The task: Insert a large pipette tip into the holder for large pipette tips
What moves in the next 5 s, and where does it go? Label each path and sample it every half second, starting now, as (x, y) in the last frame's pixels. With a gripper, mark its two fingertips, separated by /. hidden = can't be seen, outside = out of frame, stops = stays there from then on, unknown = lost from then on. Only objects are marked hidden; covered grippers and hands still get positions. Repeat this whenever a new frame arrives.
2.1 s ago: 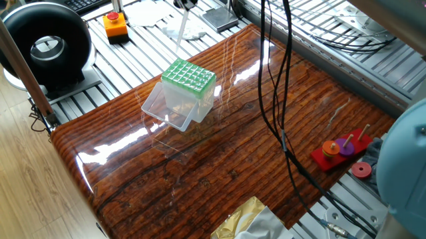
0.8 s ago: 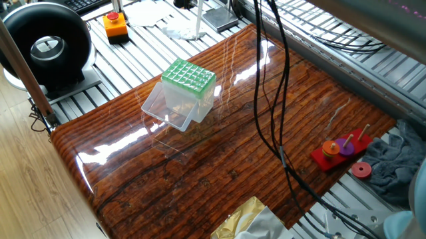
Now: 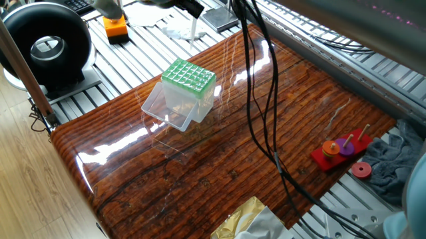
large translucent pipette tip: (194, 31) (193, 34) (192, 38) (191, 44) (190, 48) stops
gripper: (197, 10)/(196, 10) (196, 13)/(196, 12) (193, 21)/(193, 20) (192, 26)/(192, 26) (192, 28)/(191, 27) (192, 27)/(192, 27) (193, 28)/(192, 28) stops

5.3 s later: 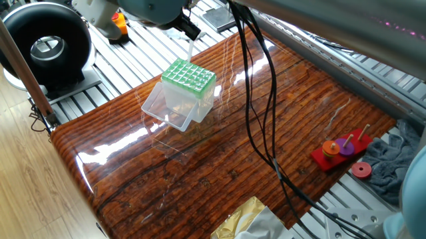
large translucent pipette tip: (190, 52) (188, 55) (187, 58) (187, 60) (186, 59) (181, 59) (179, 58) (176, 71) stops
gripper: (194, 32)/(194, 32) (193, 35)/(193, 34) (192, 42)/(192, 42) (194, 44)/(193, 44) (193, 48)/(193, 48) (186, 46)/(185, 45) (188, 50)/(178, 39) (189, 48)/(178, 35) (180, 43)/(170, 30) (144, 27)/(140, 17) outside

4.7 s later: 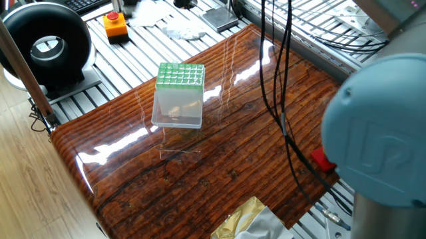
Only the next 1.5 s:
gripper: (131, 20)/(129, 12) outside (136, 4)/(136, 4) (148, 15)/(149, 14)

